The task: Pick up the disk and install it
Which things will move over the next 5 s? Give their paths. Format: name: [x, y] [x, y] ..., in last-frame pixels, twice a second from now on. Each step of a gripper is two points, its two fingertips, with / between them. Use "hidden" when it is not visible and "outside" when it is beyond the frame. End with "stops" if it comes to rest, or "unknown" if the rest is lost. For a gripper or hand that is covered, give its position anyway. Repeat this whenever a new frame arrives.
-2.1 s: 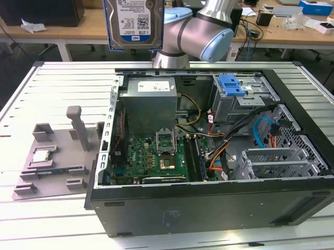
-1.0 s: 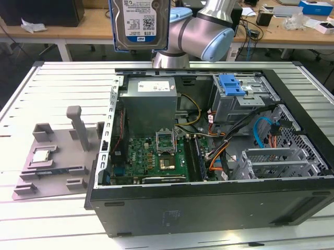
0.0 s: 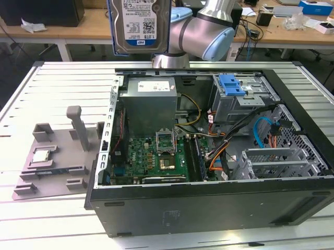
hard drive in blue caddy: [140, 4] [139, 6] [139, 7] [139, 9] [139, 11] [138, 14] [138, 15] [138, 16] [138, 18] [138, 19] [138, 21]
robot gripper: outside outside outside outside [128, 1]/[130, 0] [128, 4]/[129, 0] [128, 5]/[129, 0] [127, 7]/[129, 0] [127, 8]/[129, 1] [126, 9]/[128, 2] [126, 11]/[128, 3]

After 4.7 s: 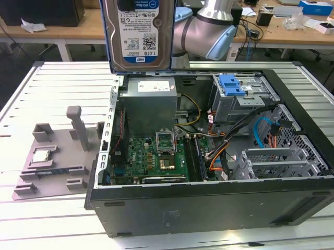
hard drive in blue caddy: [138, 20] [138, 22] [138, 24] [137, 26] [137, 27] [137, 31] [136, 36] [136, 41] [135, 45] [135, 48] [135, 51]
robot gripper: [126, 9]/[128, 2] [126, 12]/[128, 4] [126, 13]/[128, 6] [125, 15]/[127, 7] [125, 17]/[127, 9] [124, 21]/[127, 12] [124, 26]/[126, 17] [123, 30]/[126, 21] [122, 34]/[125, 25] [122, 38]/[124, 28] [121, 41]/[124, 31]

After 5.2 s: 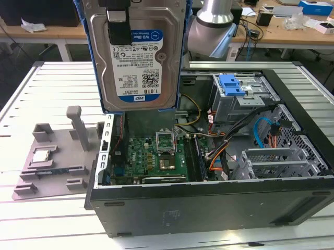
hard drive in blue caddy: [135, 53] [135, 53] [138, 53] [147, 53] [157, 54] [169, 54] [181, 54] [193, 54] [205, 55] [212, 55] [222, 55]
robot gripper: [121, 43]/[124, 32] [121, 43]/[124, 33] [124, 43]/[127, 33] [132, 43]/[135, 33] [143, 43]/[145, 33] [155, 43]/[156, 33] [168, 44]/[168, 33] [181, 44]/[180, 33] [194, 44]/[192, 33] [202, 44]/[200, 34] [212, 44]/[210, 34]

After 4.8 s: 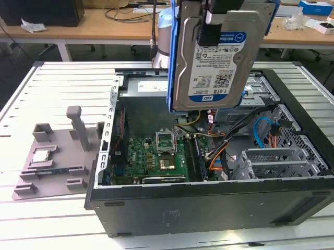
hard drive in blue caddy: [218, 55] [228, 55] [238, 55] [249, 55] [261, 56] [272, 56] [283, 56] [291, 56] [299, 56] [304, 56] [309, 58]
robot gripper: [208, 44]/[206, 34] [219, 44]/[215, 34] [230, 44]/[226, 34] [242, 45]/[237, 34] [255, 45]/[249, 35] [267, 45]/[260, 35] [278, 45]/[271, 35] [287, 46]/[279, 35] [295, 46]/[287, 35] [301, 46]/[292, 35] [306, 48]/[297, 37]

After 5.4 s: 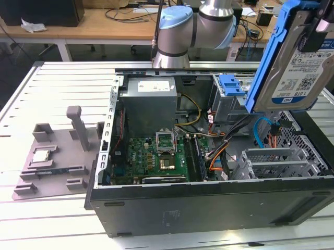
hard drive in blue caddy: [312, 60] [314, 65] [317, 68] [321, 69] [323, 71] [326, 73] [327, 74] [328, 75] [329, 77] stops
robot gripper: [309, 50]/[300, 40] [311, 55]/[302, 44] [315, 59]/[305, 48] [318, 60]/[309, 49] [321, 62]/[311, 51] [324, 64]/[314, 53] [325, 65]/[315, 54] [327, 67]/[316, 56] [328, 68]/[317, 57] stops

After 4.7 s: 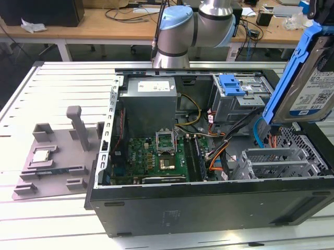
hard drive in blue caddy: [330, 78] [330, 79] [331, 81] [331, 82] [331, 84] [332, 88] [332, 92] [331, 98] [330, 102] [329, 103] [328, 105]
robot gripper: [329, 70]/[318, 58] [329, 71]/[319, 59] [329, 72]/[319, 61] [330, 74]/[319, 63] [330, 76]/[319, 65] [330, 80]/[320, 68] [331, 85]/[320, 73] [330, 91]/[319, 79] [329, 96]/[318, 84] [327, 97]/[317, 85] [326, 98]/[316, 86]

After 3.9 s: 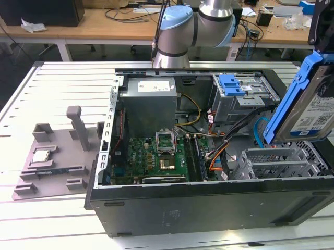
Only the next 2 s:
robot gripper: [329, 95]/[318, 83] [328, 97]/[317, 85] [326, 98]/[316, 86] [325, 99]/[315, 87] [324, 101]/[314, 89]

